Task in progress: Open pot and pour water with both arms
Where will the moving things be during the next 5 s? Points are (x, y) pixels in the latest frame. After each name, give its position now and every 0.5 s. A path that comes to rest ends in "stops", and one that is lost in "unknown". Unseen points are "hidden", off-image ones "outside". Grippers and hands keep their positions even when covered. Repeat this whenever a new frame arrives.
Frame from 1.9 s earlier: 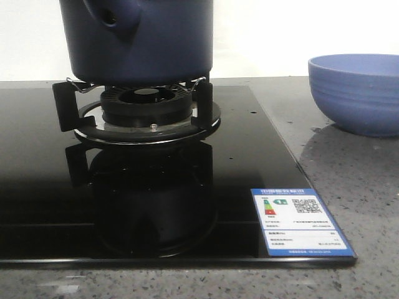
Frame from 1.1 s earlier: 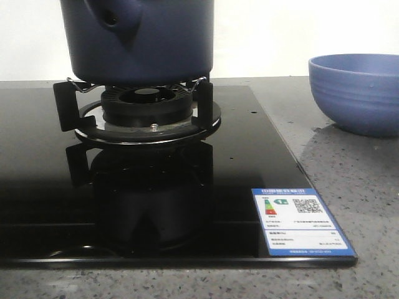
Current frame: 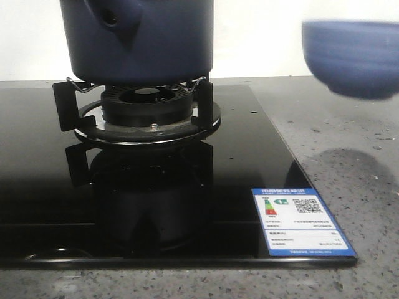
light blue bowl: (360, 58) hidden hidden hidden hidden hidden hidden hidden hidden hidden (365, 23)

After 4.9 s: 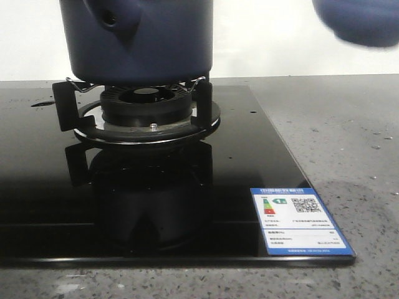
light blue bowl: (365, 10) (366, 74) (363, 92) stops

